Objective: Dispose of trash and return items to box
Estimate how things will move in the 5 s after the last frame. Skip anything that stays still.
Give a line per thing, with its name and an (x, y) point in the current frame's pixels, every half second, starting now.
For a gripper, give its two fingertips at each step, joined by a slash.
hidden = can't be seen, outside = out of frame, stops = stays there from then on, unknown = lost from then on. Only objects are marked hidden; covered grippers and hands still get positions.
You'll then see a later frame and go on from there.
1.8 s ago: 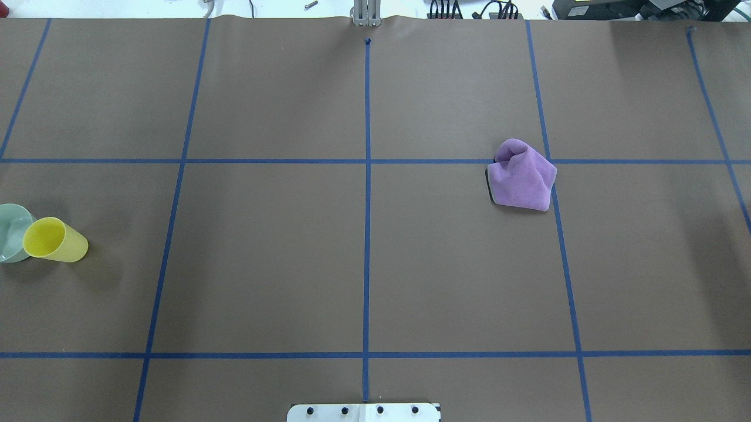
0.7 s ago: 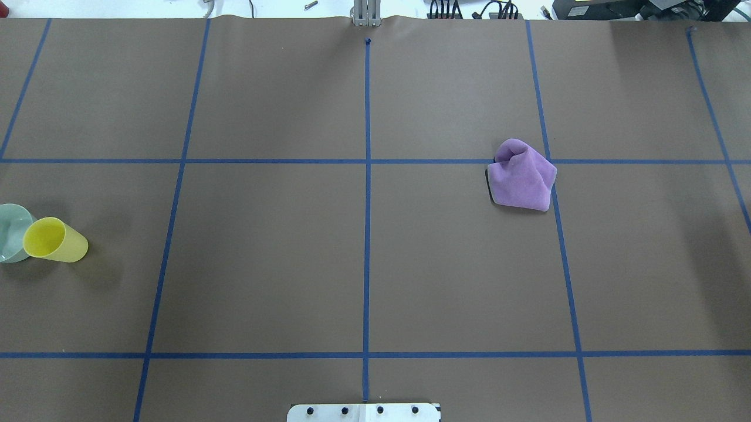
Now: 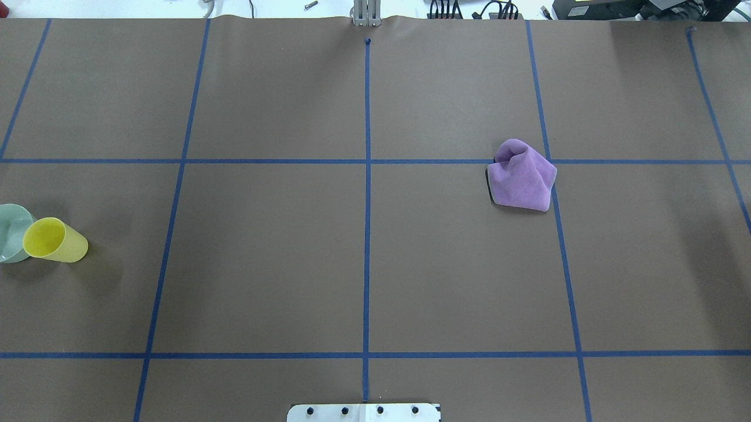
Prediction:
yellow cup: (55, 240) (55, 240) (55, 240) (55, 240) (56, 238) (57, 235) (58, 237) (34, 230) (2, 219) hidden hidden
left gripper: outside outside outside (18, 196)/(1, 199) (26, 209)/(11, 212) (35, 223)/(22, 227) (38, 231)/(26, 234) (38, 232)/(26, 236) outside outside outside

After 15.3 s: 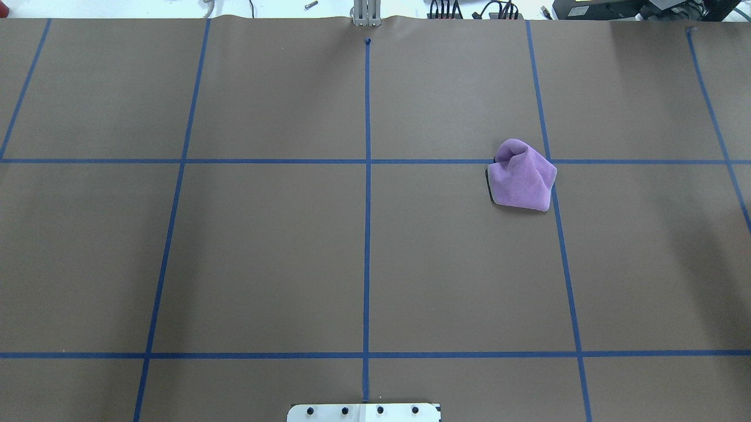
purple cloth: (521, 177) (521, 177) (521, 177) (521, 177) (521, 177) (521, 177) (523, 173) (556, 131) (681, 108) hidden hidden
right gripper: outside outside (562, 154)/(613, 164) (535, 156)/(580, 166) (509, 159)/(547, 168) (510, 160)/(527, 165) (523, 155)/(528, 156) (570, 112)/(576, 114) outside outside outside

